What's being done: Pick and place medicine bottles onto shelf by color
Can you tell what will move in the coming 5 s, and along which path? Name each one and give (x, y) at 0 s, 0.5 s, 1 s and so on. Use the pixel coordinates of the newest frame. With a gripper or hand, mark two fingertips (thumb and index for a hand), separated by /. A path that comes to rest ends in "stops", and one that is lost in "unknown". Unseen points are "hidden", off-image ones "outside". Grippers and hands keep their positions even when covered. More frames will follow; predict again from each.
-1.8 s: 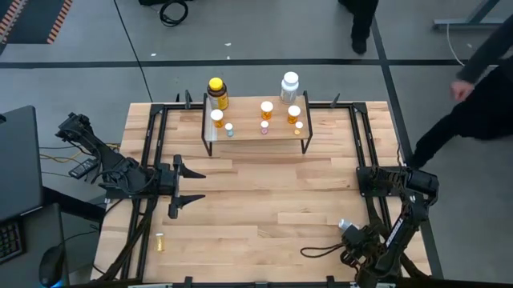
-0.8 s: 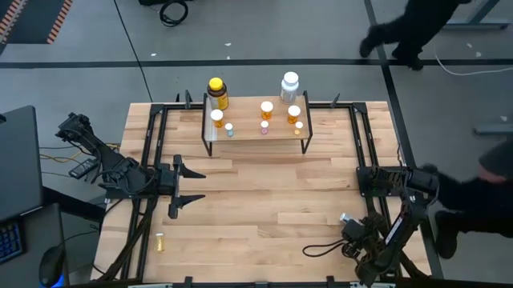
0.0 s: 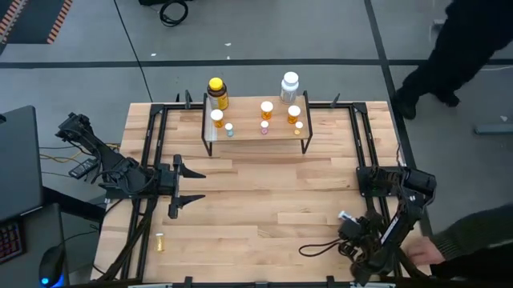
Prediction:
small white medicine bottle: (345, 218) (332, 216) (321, 208) hidden hidden (340, 220) (350, 225) (349, 222) (349, 222) hidden hidden
human hand: (407, 249)/(406, 255) (422, 249)/(419, 256) outside outside outside outside outside outside outside outside outside
robot's right gripper: (352, 226)/(357, 219) (341, 224)/(343, 215) (322, 209)/(321, 200) (312, 199)/(309, 191) (331, 216)/(330, 207) (342, 230)/(344, 220) (353, 233)/(356, 223) (345, 224)/(349, 212) (306, 217)/(310, 205) (317, 230)/(325, 219) (342, 230)/(352, 224)

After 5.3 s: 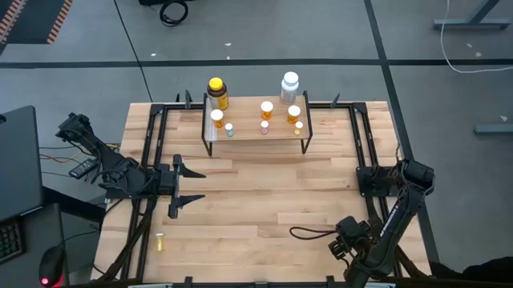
small white medicine bottle: hidden (349, 222) (347, 221) (346, 219) (345, 218) (342, 215) hidden (340, 208) (339, 206) (339, 206) hidden
robot's right gripper: (343, 232)/(354, 226) (349, 230)/(359, 224) (347, 226)/(357, 220) (347, 224)/(354, 219) (346, 223)/(350, 220) (339, 218)/(350, 211) (339, 215)/(350, 209) (341, 214)/(346, 210) (340, 211)/(342, 210) (334, 213)/(343, 207) (335, 207)/(347, 200)

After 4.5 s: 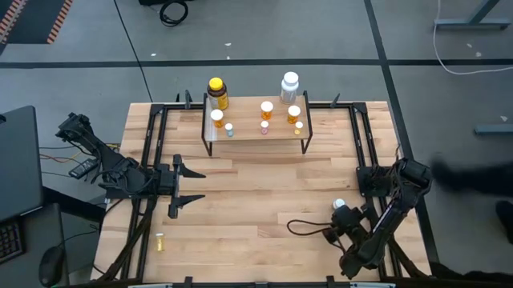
small white medicine bottle: (339, 206) hidden hidden (333, 203) (314, 195) (277, 183) (252, 160) (246, 134) (249, 114) (249, 112) (244, 110)
robot's left gripper: (206, 177)/(205, 195) (206, 177)/(205, 195) (206, 177)/(205, 195) (206, 177)/(205, 195) (206, 177)/(205, 195) (206, 177)/(205, 195) (204, 168)/(206, 187) (199, 154)/(205, 173) (199, 147)/(206, 164) stops
robot's right gripper: (334, 213)/(343, 207) (335, 207)/(347, 200) (333, 204)/(344, 198) (332, 202)/(339, 198) (307, 194)/(314, 189) (274, 183)/(280, 176) (241, 160)/(245, 152) (240, 137)/(244, 129) (242, 113)/(246, 106) (243, 120)/(246, 112) (240, 109)/(244, 102)

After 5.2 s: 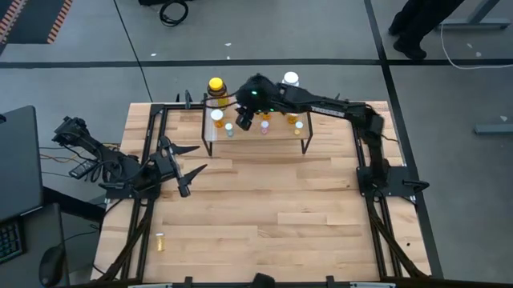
robot's left gripper: (200, 147)/(207, 164) (200, 147)/(207, 165) (200, 147)/(207, 165) (200, 147)/(207, 165) (201, 148)/(207, 165) (201, 150)/(208, 167) (205, 162)/(209, 178) (207, 184)/(211, 194) (171, 216)/(179, 220) (155, 230)/(165, 234) (154, 236)/(165, 239)
robot's right gripper: (236, 110)/(239, 103) (238, 105)/(243, 98) (236, 107)/(241, 101) (237, 109)/(244, 101) (240, 108)/(249, 96) (245, 159)/(250, 144) (239, 197)/(243, 182) (242, 217)/(245, 200) (248, 220)/(251, 205) (245, 221)/(247, 205) (240, 211)/(242, 195)

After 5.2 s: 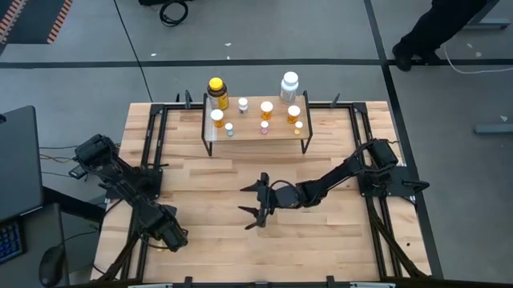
small yellow vial with white cap: (160, 242) hidden hidden (193, 199) (205, 183) (221, 163) (236, 143) (242, 133) (245, 131) stops
robot's left gripper: (156, 237)/(166, 240) (157, 236)/(164, 239) (163, 232)/(169, 235) (191, 203)/(196, 206) (210, 172)/(215, 177) (229, 142)/(234, 147) (240, 135)/(244, 141) (244, 126)/(248, 131) (245, 126)/(249, 131) (244, 124)/(248, 129) (243, 122)/(248, 127)
robot's right gripper: (238, 207)/(240, 191) (238, 207)/(240, 191) (238, 209)/(240, 193) (238, 208)/(240, 192) (241, 216)/(243, 200) (244, 220)/(248, 206) (245, 217)/(251, 204) (245, 206)/(252, 193) (245, 202)/(251, 188) stops

